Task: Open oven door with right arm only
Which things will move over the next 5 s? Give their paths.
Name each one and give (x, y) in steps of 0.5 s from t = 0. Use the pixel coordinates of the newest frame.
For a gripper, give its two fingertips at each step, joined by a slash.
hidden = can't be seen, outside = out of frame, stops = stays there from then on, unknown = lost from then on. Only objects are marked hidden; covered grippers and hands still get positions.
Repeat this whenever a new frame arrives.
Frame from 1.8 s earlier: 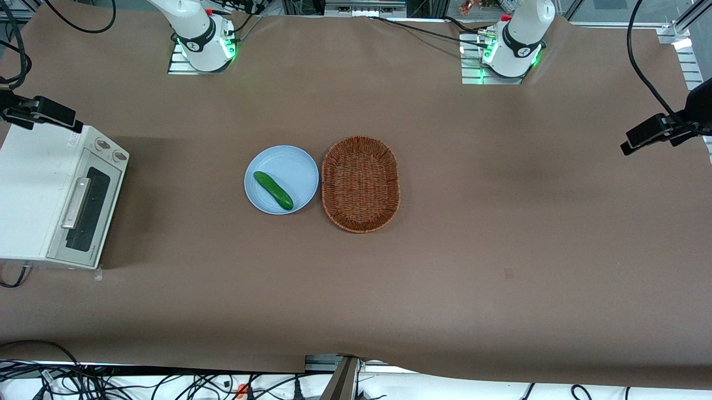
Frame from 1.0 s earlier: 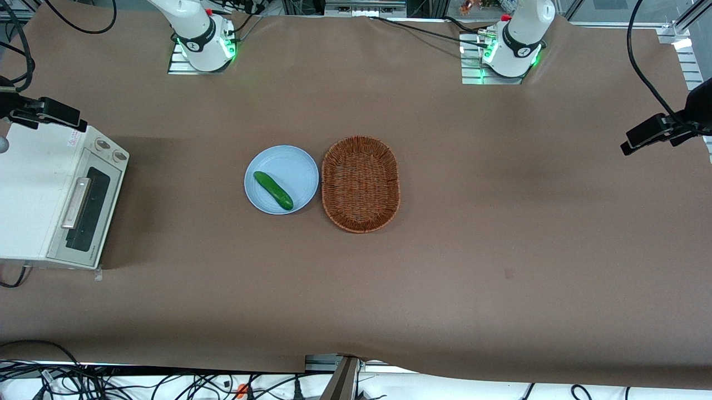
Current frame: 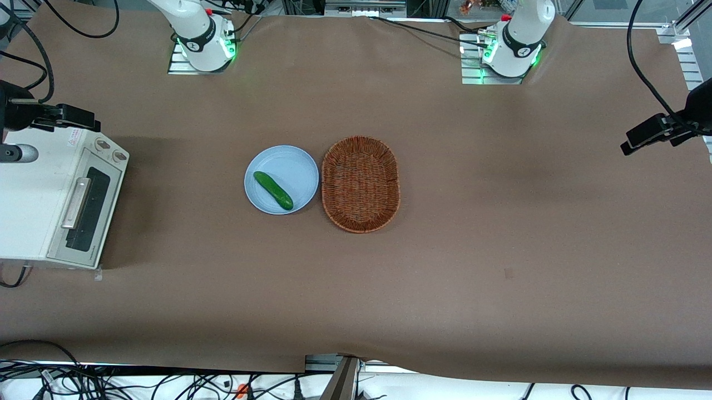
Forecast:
oven door: (88, 210) (88, 210) (88, 210) (88, 210) (88, 210) (88, 210) (88, 210) (88, 210) (89, 210) (94, 210) (102, 211)
gripper: (55, 127)/(97, 127) (75, 135)/(109, 135) (109, 151)/(115, 151) (106, 168)/(107, 168) (90, 182)/(90, 182) (77, 193)/(77, 193) (75, 195)/(75, 194) (74, 195)/(74, 195) (77, 196)/(77, 196) (86, 197)/(86, 197) (108, 202)/(108, 202)

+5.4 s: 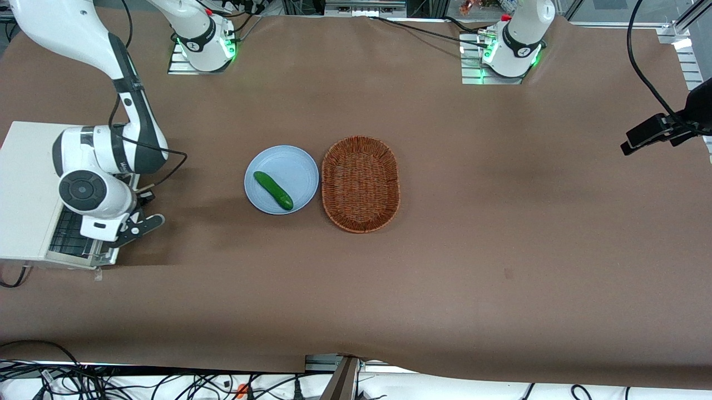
oven door: (112, 212) (127, 216) (132, 219) stops
gripper: (136, 209)/(136, 209) (161, 218)/(162, 217) (167, 219)/(167, 219) (173, 212)/(174, 211) (190, 208)/(190, 208) (193, 207)/(194, 207) (154, 209)/(179, 204) (103, 193)/(140, 183) (51, 168)/(95, 163) (38, 158)/(83, 155) (32, 151)/(78, 148)

